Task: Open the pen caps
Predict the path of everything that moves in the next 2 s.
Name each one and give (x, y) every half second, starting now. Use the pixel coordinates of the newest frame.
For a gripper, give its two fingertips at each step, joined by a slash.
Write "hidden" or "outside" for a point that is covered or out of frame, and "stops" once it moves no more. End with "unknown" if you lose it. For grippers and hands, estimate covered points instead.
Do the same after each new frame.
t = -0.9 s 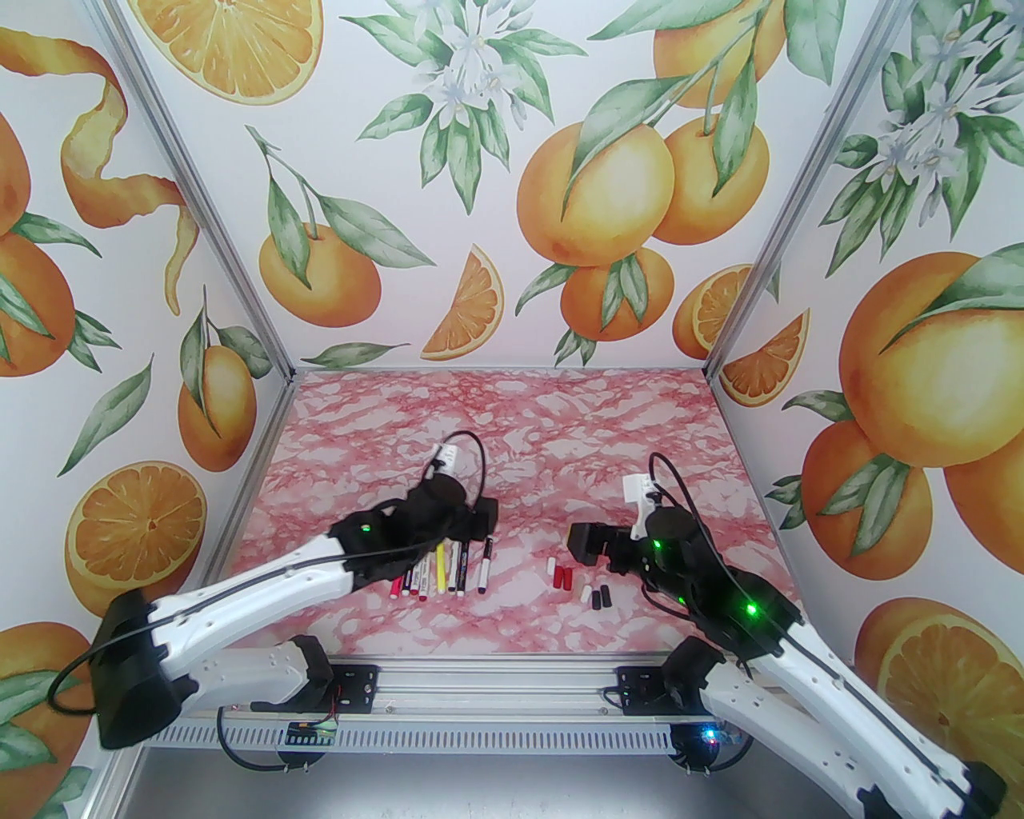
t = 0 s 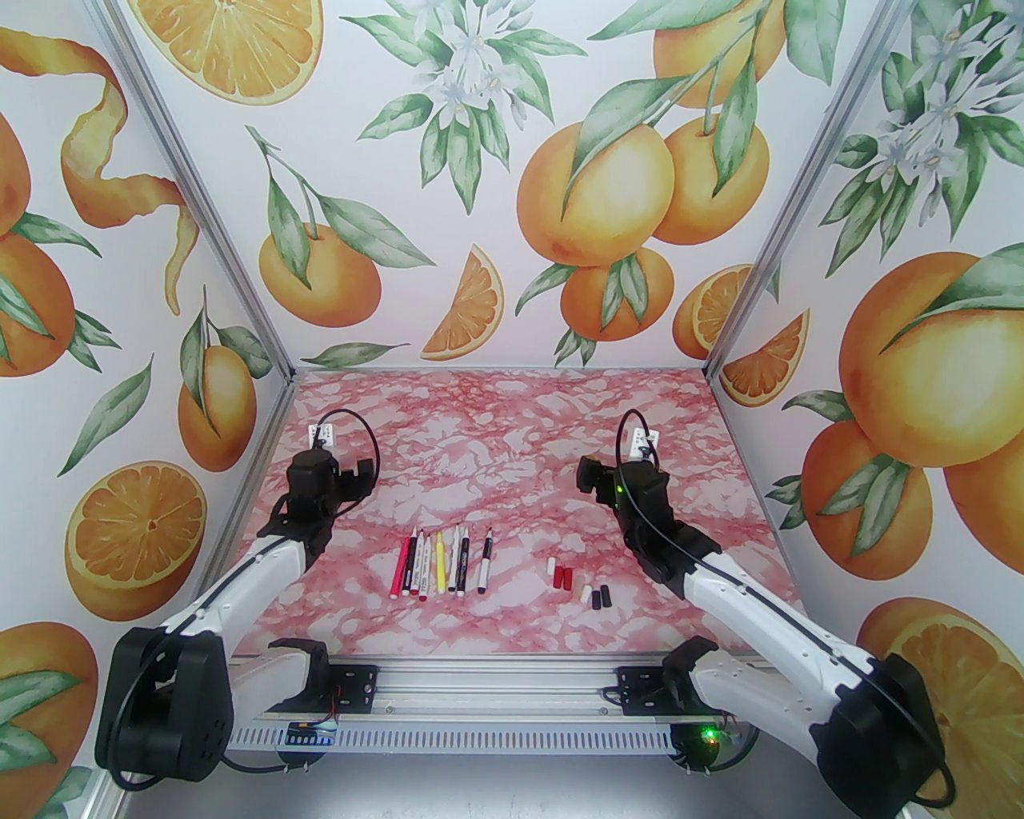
left gripper: (371, 461)/(301, 457) (382, 466)/(314, 461) (390, 467)/(328, 459) stops
right gripper: (582, 459)/(642, 469) (610, 459)/(680, 469) (619, 459)/(685, 473) stops

